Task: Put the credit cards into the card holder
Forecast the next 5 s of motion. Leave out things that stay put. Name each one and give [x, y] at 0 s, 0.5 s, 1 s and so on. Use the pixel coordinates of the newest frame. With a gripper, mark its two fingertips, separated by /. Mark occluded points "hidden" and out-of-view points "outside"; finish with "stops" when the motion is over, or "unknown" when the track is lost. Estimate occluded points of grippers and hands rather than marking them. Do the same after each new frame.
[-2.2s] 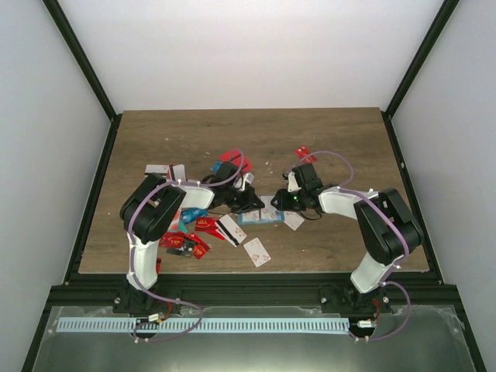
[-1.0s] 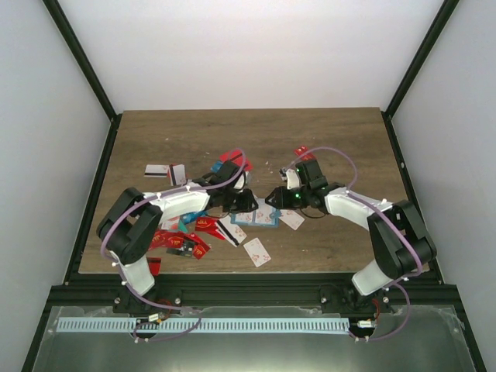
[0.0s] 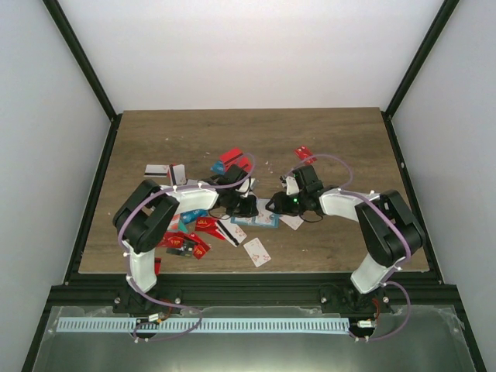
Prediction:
robot's left gripper: [256, 213]/[257, 213] [256, 213]/[257, 213] [256, 213]/[256, 213] [255, 213]/[255, 213] [255, 214]/[255, 214] [251, 210]/[252, 210] [243, 211]/[244, 211] [235, 208]/[236, 208] [226, 210]/[227, 210] [233, 208]/[234, 208] [241, 207]/[242, 207]
robot's right gripper: [266, 207]/[275, 208] [264, 208]/[272, 209] [266, 207]/[274, 210] [267, 208]/[276, 210] [264, 210]/[271, 212] [254, 207]/[263, 208] [253, 205]/[262, 206] [247, 206]/[253, 207] [242, 207]/[246, 207] [247, 206]/[250, 206] [257, 204]/[260, 204]

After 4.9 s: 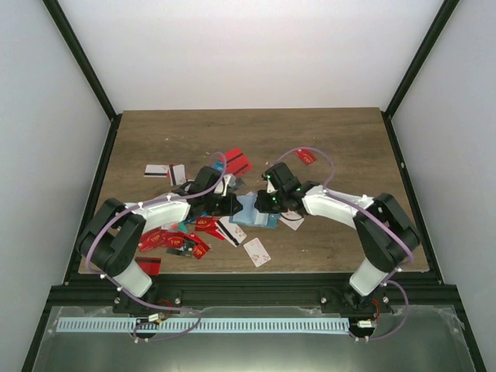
white floral card: [257, 252] [257, 252] [255, 255] [254, 259] [258, 263] [264, 268] [266, 269] [266, 268] [266, 268] [268, 249] [268, 225]
robot's left gripper: [241, 207]/[242, 207] [234, 208]/[237, 208] [228, 230]/[235, 231] [224, 236]/[232, 237] [223, 243]/[231, 245] [231, 246]/[239, 248] [248, 257]/[254, 260] [252, 264]/[258, 268] [258, 269]/[262, 272] [258, 261]/[262, 264] [228, 199]/[235, 199]
robot's right gripper: [255, 205]/[258, 206] [259, 213]/[265, 213] [255, 239]/[266, 238] [244, 248]/[255, 245] [240, 262]/[250, 258] [256, 263]/[269, 261] [268, 274]/[280, 279] [263, 272]/[272, 278] [268, 273]/[270, 275] [268, 265]/[268, 265] [271, 224]/[271, 224]

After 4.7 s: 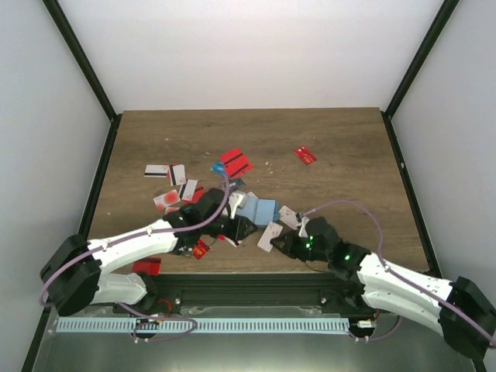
white floral card: [270, 236] [267, 215] [264, 207] [264, 206] [263, 208] [262, 209] [260, 211] [258, 213] [254, 210] [251, 209] [249, 209]
robot's left gripper: [251, 226]/[257, 228] [226, 199]/[232, 199] [228, 196]/[231, 196] [230, 201]/[232, 201] [231, 203]/[233, 203] [232, 204]/[234, 204] stops
robot's right gripper: [272, 241]/[272, 241] [269, 219]/[269, 219] [267, 210]/[267, 210] [267, 210]/[267, 210] [267, 211]/[267, 211] [266, 211]/[266, 211] [263, 214]/[263, 214] [260, 216]/[260, 217] [256, 213]/[256, 213] stops

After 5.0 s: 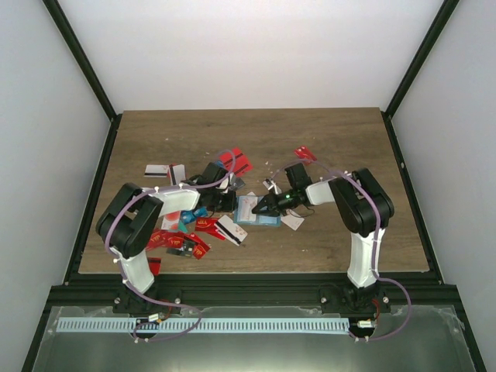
white card with black stripe: [232, 229] [232, 229] [232, 229] [235, 235] [243, 241] [254, 246] hidden hidden [257, 250] stops
white card with black stripe: [230, 232] [230, 232] [230, 232] [233, 237] hidden hidden hidden hidden [256, 251] stops
robot's left gripper: [235, 205]/[237, 205] [235, 205]/[237, 205] [225, 201]/[230, 202] [225, 218]/[232, 218] [234, 239]/[241, 241] [239, 253]/[247, 256] [248, 250]/[257, 255] [258, 256]/[267, 262] [244, 232]/[256, 237] [246, 241]/[258, 247] [247, 245]/[259, 251]
robot's right gripper: [252, 212]/[253, 212] [250, 209]/[256, 212] [251, 208]/[262, 210] [251, 216]/[262, 217] [254, 227]/[266, 227] [261, 240]/[272, 241] [269, 241]/[282, 242] [284, 229]/[300, 233] stops

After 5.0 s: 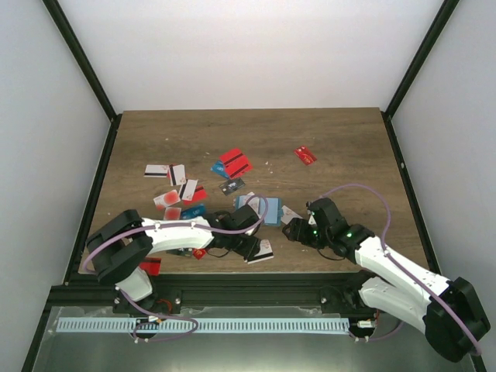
white card with black stripe: [258, 250] [264, 252] [272, 251] [275, 251] [280, 250] [285, 249] [289, 248] [291, 247] [291, 252] [292, 260] [293, 264]
white card with black stripe: [258, 250] [262, 252] hidden hidden hidden hidden [276, 251] [276, 251] [277, 251] stops
robot's left gripper: [247, 245]/[259, 251] [252, 252]/[263, 259] [261, 253]/[272, 261] [261, 248]/[272, 256] [271, 250]/[281, 258] [283, 252]/[292, 261] [279, 233]/[288, 240] [280, 234]/[289, 240] [285, 236]/[294, 243] [291, 247]/[300, 254] [294, 240]/[302, 246]
robot's right gripper: [283, 230]/[299, 235] [283, 234]/[299, 239] [285, 242]/[301, 247] [288, 248]/[304, 254] [290, 249]/[307, 256] [296, 253]/[313, 261] [300, 245]/[315, 255] [305, 243]/[320, 253] [304, 246]/[321, 257] [299, 256]/[315, 268] [295, 265]/[310, 275]

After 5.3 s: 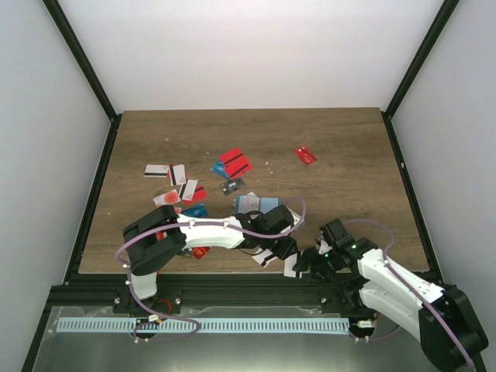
white card with black stripe: [293, 264] [294, 265] [291, 255] [288, 227] [276, 204] [269, 202] [266, 198] [265, 191] [258, 191] [254, 198] [251, 203]
robot's left gripper: [290, 246]/[296, 251] [291, 253]/[295, 257] [286, 251]/[291, 254] [256, 195]/[266, 199] [241, 196]/[248, 198] [250, 198]/[252, 201] [257, 203]/[258, 206] [263, 201]/[263, 201] [249, 192]/[249, 192] [250, 199]/[250, 199] [253, 200]/[253, 200]
robot's right gripper: [293, 268]/[306, 277] [293, 272]/[298, 277] [293, 269]/[294, 270] [289, 239]/[289, 239] [276, 213]/[276, 213] [271, 212]/[271, 212] [269, 217]/[269, 217] [269, 215]/[270, 212] [273, 208]/[282, 210] [277, 213]/[286, 215] [276, 214]/[284, 216]

